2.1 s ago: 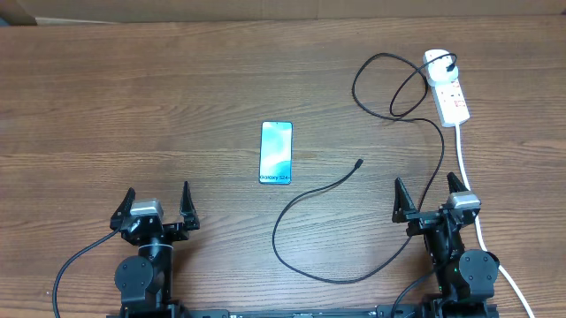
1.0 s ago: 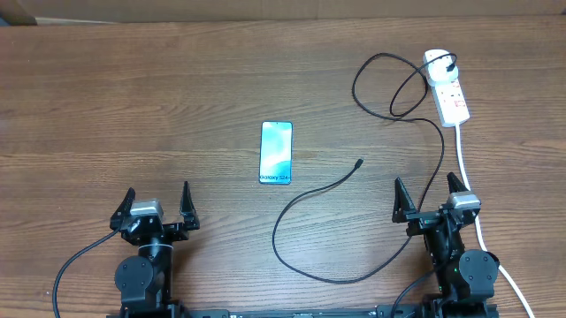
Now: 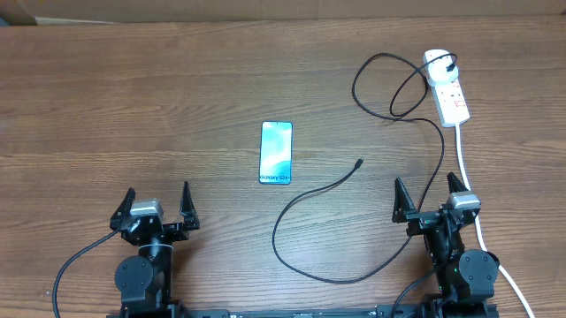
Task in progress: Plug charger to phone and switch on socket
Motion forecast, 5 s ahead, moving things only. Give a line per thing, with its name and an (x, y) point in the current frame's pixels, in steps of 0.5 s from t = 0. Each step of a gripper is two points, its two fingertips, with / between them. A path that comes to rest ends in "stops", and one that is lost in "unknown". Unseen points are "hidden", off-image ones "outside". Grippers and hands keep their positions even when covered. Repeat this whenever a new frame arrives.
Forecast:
robot's left gripper: (135, 191)/(183, 186) (135, 191)/(183, 186) (135, 191)/(183, 186) (135, 191)/(183, 186) (135, 191)/(183, 186) (135, 191)/(183, 186) (157, 187)/(201, 187) (174, 175)/(214, 189) (167, 173)/(213, 189) (184, 162)/(227, 169) (201, 161)/(255, 169)

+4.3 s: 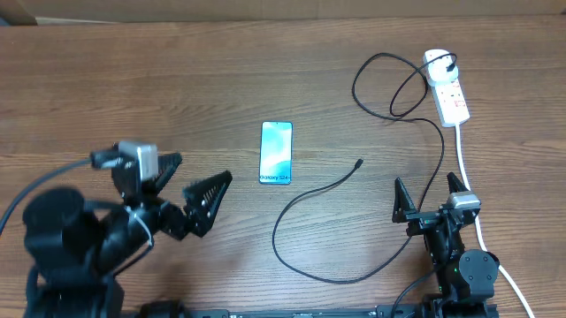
robot's left gripper: (184, 157)/(226, 173) (172, 172)/(228, 176) (231, 166)/(284, 168) (239, 154)/(287, 149) (254, 147)/(298, 145) (243, 153)/(284, 148) (254, 152)/(294, 150) (254, 151)/(294, 150) (255, 152)/(294, 151) (255, 153)/(295, 151) (255, 157)/(293, 156)

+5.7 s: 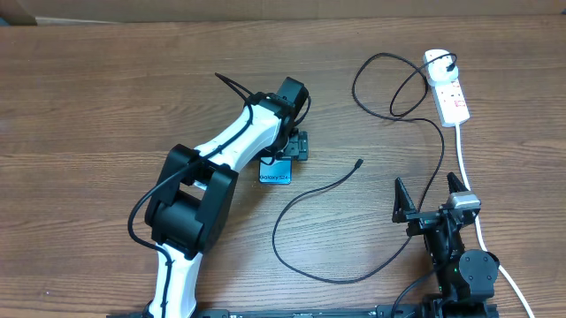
Galaxy smartphone with blue screen: (276, 153) (276, 153) (276, 153) (276, 153) (276, 153) (277, 155) (276, 157) (275, 161) (278, 157) (284, 149) (286, 135)
robot's left gripper: (257, 157)/(296, 156) (256, 156)/(293, 153) (257, 156)/(295, 155) (259, 156)/(293, 155) (260, 156)/(292, 155) (261, 157)/(292, 155) (262, 160)/(290, 159) (261, 165)/(289, 163) (264, 163)/(292, 160) (273, 159)/(298, 151) (281, 145)/(298, 124)

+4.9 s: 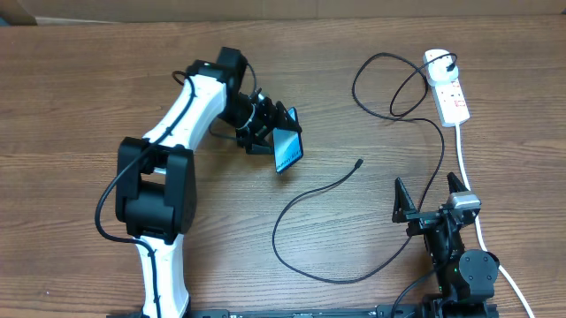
Galaxy smartphone with blue screen: (287, 140) (286, 113) (276, 104) (276, 105) (276, 106) (276, 107) (275, 109) (269, 114) (270, 127) (259, 116) (259, 118)
robot's left gripper: (278, 150)/(298, 132) (282, 123)/(287, 96) (277, 117)/(278, 87) (277, 117)/(278, 86) (276, 117)/(278, 86) (276, 119)/(279, 89) (274, 122)/(278, 93) (266, 125)/(275, 100) (260, 138)/(278, 120) (249, 129)/(271, 114) (221, 111)/(249, 99)

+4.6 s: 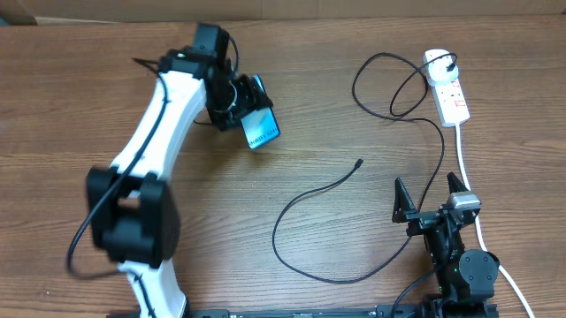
Galaxy smartphone with blue screen: (256, 113) (260, 119) (264, 125) (272, 135) (275, 136) (275, 137) (275, 137) (278, 138) (281, 139) (293, 133) (309, 124)
robot's left gripper: (243, 119)/(265, 105) (228, 114)/(256, 105) (248, 129)/(275, 125) (257, 141)/(284, 138) (261, 140)/(288, 136) (261, 140)/(288, 137) (261, 141)/(287, 137) (263, 142)/(289, 138) (269, 144)/(295, 140) (283, 141)/(304, 126) (302, 134)/(315, 111)

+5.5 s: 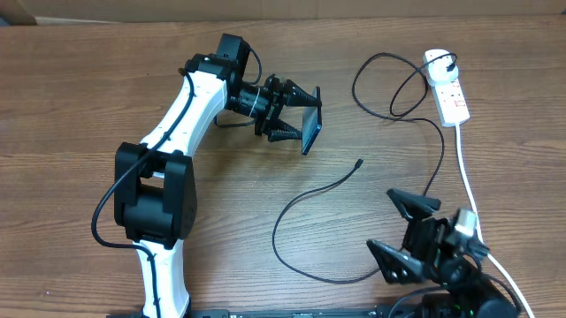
Galaxy smartphone with blue screen: (311, 121) (315, 122) (320, 122) (323, 123) (322, 124) (322, 124) (325, 125) (325, 125) (332, 116) (339, 108) (345, 101)
robot's left gripper: (306, 131)/(318, 107) (307, 128)/(319, 104) (308, 127)/(319, 103) (316, 133)/(330, 110) (317, 133)/(330, 108) (318, 133)/(330, 108) (321, 136)/(335, 111) (321, 137)/(335, 112) (322, 137)/(335, 112) (313, 131)/(333, 103) (257, 87)/(279, 70)
robot's right gripper: (372, 237)/(391, 191) (393, 193)/(422, 173) (367, 167)/(385, 174) (326, 148)/(356, 160) (318, 135)/(347, 148) (321, 127)/(346, 139) (325, 128)/(339, 133) (329, 129)/(336, 132) (333, 130)/(333, 130) (336, 129)/(336, 129) (349, 93)/(349, 93)

